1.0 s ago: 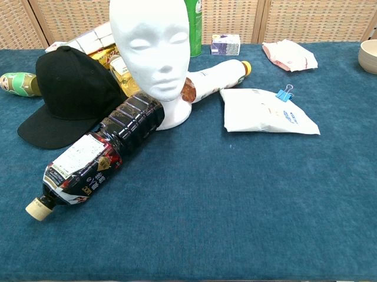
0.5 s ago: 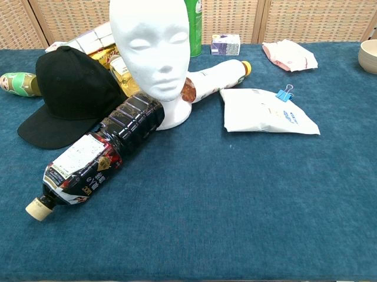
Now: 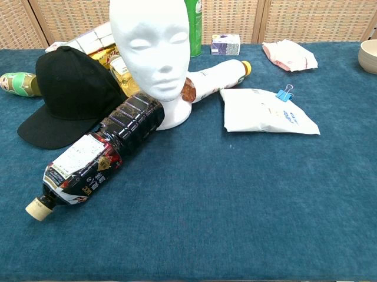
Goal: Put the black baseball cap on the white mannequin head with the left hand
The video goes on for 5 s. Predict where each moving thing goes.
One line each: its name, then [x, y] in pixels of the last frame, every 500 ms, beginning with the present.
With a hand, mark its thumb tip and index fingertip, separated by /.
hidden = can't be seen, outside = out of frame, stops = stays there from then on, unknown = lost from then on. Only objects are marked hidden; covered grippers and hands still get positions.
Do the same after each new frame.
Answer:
black baseball cap: [72, 97] [72, 97] [72, 97] [72, 97] [72, 97] [72, 97] [81, 85] [92, 66] [89, 62] [84, 61] [63, 59]
left robot hand: outside outside outside outside [20, 143]/[11, 125] [29, 144]/[21, 127] [43, 130]/[32, 118] [51, 91]/[51, 73] [45, 75]/[55, 60] [54, 73]/[59, 61] [41, 37]/[41, 21]

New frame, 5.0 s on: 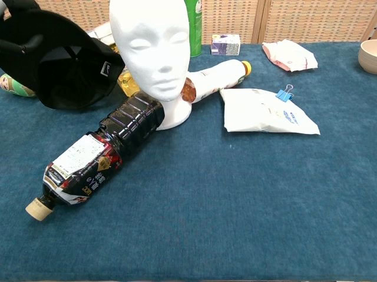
black baseball cap: [63, 59] [64, 14] hidden [168, 0] [165, 0] [159, 0] [148, 0] [139, 1] [138, 8] [139, 16] [143, 37]
left robot hand: [41, 37]/[41, 21] outside outside outside outside outside outside [101, 18]/[115, 5] [93, 24]/[109, 6] [79, 37]/[85, 1] [19, 46]/[18, 0]

